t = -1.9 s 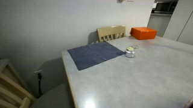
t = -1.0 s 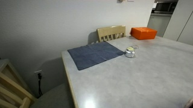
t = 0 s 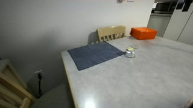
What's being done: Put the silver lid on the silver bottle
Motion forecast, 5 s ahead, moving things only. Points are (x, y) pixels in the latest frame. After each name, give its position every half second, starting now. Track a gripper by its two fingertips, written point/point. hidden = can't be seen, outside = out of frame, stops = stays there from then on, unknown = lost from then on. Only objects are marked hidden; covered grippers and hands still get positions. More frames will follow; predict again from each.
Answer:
gripper: (184, 11)/(179, 9) (165, 13)/(161, 13) (160, 27)/(155, 27) (156, 31)/(150, 32) (154, 38)/(147, 37) (153, 37)/(147, 37) (152, 41)/(144, 43) (144, 43)/(137, 45) (141, 47)/(134, 49) (139, 47)/(132, 48) (138, 46)/(132, 48)

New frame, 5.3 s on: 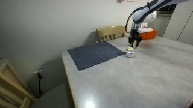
silver lid: (135, 47) (134, 47) (134, 47) (133, 47) (129, 46) (125, 44) (122, 40) (125, 40) (125, 41) (126, 41) (129, 44)
gripper: (137, 46)/(132, 47) (137, 46)/(132, 48) (135, 47)/(131, 49) (137, 46)/(132, 48) (133, 46)/(129, 48) (126, 41)/(122, 44) (124, 37)/(119, 40) (128, 37)/(121, 40) (128, 39)/(122, 41) (129, 40)/(122, 41) (132, 42)/(125, 42)

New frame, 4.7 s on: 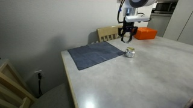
silver lid: (126, 41) (130, 45) (131, 48) (131, 49) (130, 49) (129, 50) (128, 50) (125, 51) (125, 49) stops
silver bottle: (130, 52) (130, 52) (130, 52) (130, 53) (129, 53) (128, 53) (127, 54) stops
gripper: (130, 40)/(122, 41) (134, 43)/(126, 44) (136, 46)/(128, 47) (134, 47)/(127, 48) (134, 48)/(127, 48) (133, 48)/(126, 49) (132, 49)/(124, 49) (129, 49)/(122, 50) (128, 47)/(121, 48) stops

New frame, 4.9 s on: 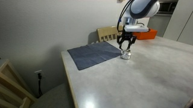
silver lid: (124, 50) (125, 50) (125, 51) (125, 51) (124, 49) (126, 48) (129, 49) (128, 49) (127, 50) stops
gripper: (128, 48)/(121, 48) (128, 48)/(121, 48) (128, 49)/(120, 49) (129, 49)/(121, 49) (127, 49)/(119, 48) (130, 47)/(122, 45) (133, 49)/(125, 47) (133, 49)/(125, 47) (132, 50)/(124, 49) (131, 50)/(123, 49) (130, 49)/(121, 47)

